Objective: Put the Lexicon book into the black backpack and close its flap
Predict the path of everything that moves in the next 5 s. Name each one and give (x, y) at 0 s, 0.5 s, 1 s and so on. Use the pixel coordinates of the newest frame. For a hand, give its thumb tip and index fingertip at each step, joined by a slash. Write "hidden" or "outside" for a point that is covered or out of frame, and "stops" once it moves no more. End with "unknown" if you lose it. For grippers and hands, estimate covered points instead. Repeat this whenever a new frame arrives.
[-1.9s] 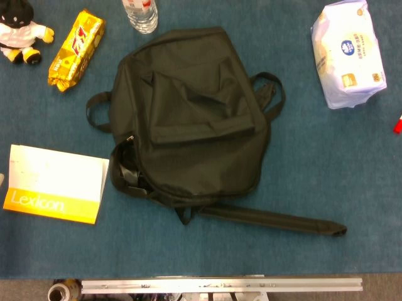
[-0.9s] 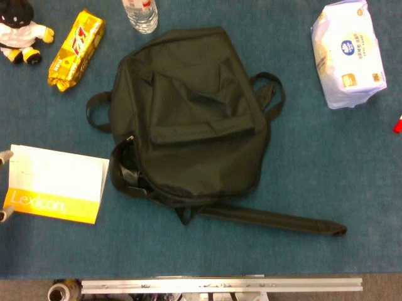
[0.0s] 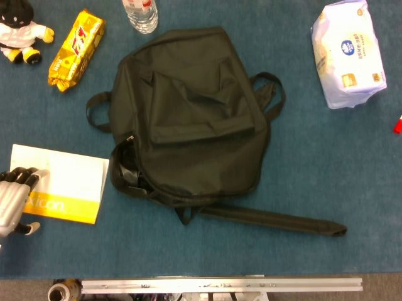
white and yellow Lexicon book: (57, 184) (59, 184) (60, 184) (61, 176) (62, 151) (59, 133) (43, 127) (38, 127) (50, 137) (53, 143) (50, 144)
left robot hand: (38, 224)/(47, 172) (45, 219)/(53, 167) (48, 219)/(56, 169) (55, 211)/(60, 160) (55, 181)/(55, 151) (54, 158)/(50, 142) (39, 151)/(33, 142) (31, 152)/(24, 146) (38, 165)/(32, 158) (41, 172)/(35, 166) (40, 173)/(34, 167)
right robot hand: outside outside outside outside outside outside outside (349, 181)/(329, 122) (309, 190)/(280, 132) (257, 199)/(220, 145) (231, 198)/(192, 146)

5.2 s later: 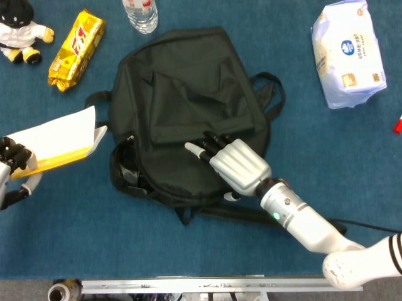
white and yellow Lexicon book: (49, 144) (47, 144) (46, 144) (44, 144) (41, 143) (37, 141) (36, 141) (34, 137) (38, 134) (60, 138) (100, 145)
black backpack: (188, 119) (188, 118) (188, 117) (189, 115) (191, 110) (194, 109) (200, 115) (204, 118) (200, 118) (196, 119) (191, 119)
left robot hand: (39, 172)/(33, 167) (37, 173)/(31, 167) (36, 173)/(29, 167) (33, 172)/(26, 167) (30, 171)/(23, 167) (27, 171)/(20, 166) (25, 171)/(18, 166) (23, 168)/(15, 163) (25, 167)/(17, 162) (43, 170)/(36, 164) (82, 176)/(76, 169)
right robot hand: (225, 196)/(186, 145) (222, 172)/(190, 114) (224, 164)/(192, 105) (223, 160)/(191, 109) (227, 149)/(203, 113) (232, 142)/(211, 116) (238, 139)/(213, 112) (233, 120)/(217, 95) (217, 100)/(206, 75) (206, 93)/(195, 66) (201, 94)/(187, 66)

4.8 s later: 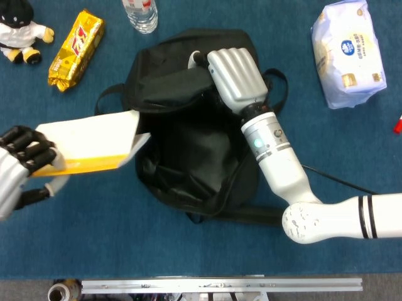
white and yellow Lexicon book: (85, 144) (124, 147) (143, 148) (143, 156) (160, 164) (168, 157) (172, 153) (183, 158) (169, 137) (164, 134) (166, 136)
black backpack: (193, 120) (187, 118) (182, 117) (180, 115) (178, 115) (175, 117) (173, 118) stops
left robot hand: (67, 175)/(60, 167) (104, 178)/(100, 170) (131, 179)/(128, 171) (143, 186)/(139, 179) (163, 196)/(162, 188) (177, 186)/(175, 178) (181, 181)/(178, 174) (190, 186)/(189, 179) (170, 166)/(167, 159) (164, 163)/(161, 156) (169, 165)/(167, 158)
right robot hand: (203, 95)/(190, 67) (198, 93)/(182, 64) (193, 92)/(173, 63) (190, 92)/(168, 62) (186, 94)/(163, 63) (182, 97)/(158, 70) (181, 97)/(156, 69) (181, 97)/(156, 69) (186, 97)/(161, 68) (187, 97)/(160, 69) (190, 95)/(159, 69)

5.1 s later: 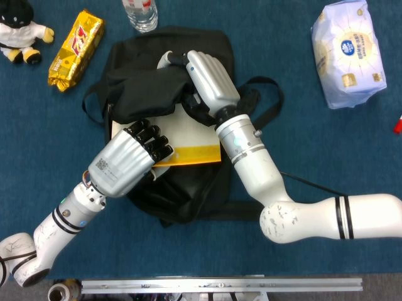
black backpack: (171, 120) (171, 120) (173, 121) (177, 122) (179, 122) (180, 123) (183, 124) stops
left robot hand: (170, 166)/(168, 158) (158, 161)/(163, 135) (136, 163)/(151, 121) (108, 167)/(118, 116) (74, 164)/(73, 105) (57, 158)/(50, 97) (48, 154)/(40, 93) (43, 153)/(33, 92) (35, 152)/(24, 90) (24, 157)/(12, 96) (13, 165)/(5, 104)
right robot hand: (191, 95)/(159, 68) (195, 95)/(161, 68) (199, 95)/(167, 68) (204, 97)/(176, 70) (205, 107)/(179, 83) (193, 136)/(167, 107) (185, 174)/(156, 105) (192, 192)/(157, 128) (238, 154)/(211, 90) (291, 117)/(277, 58) outside

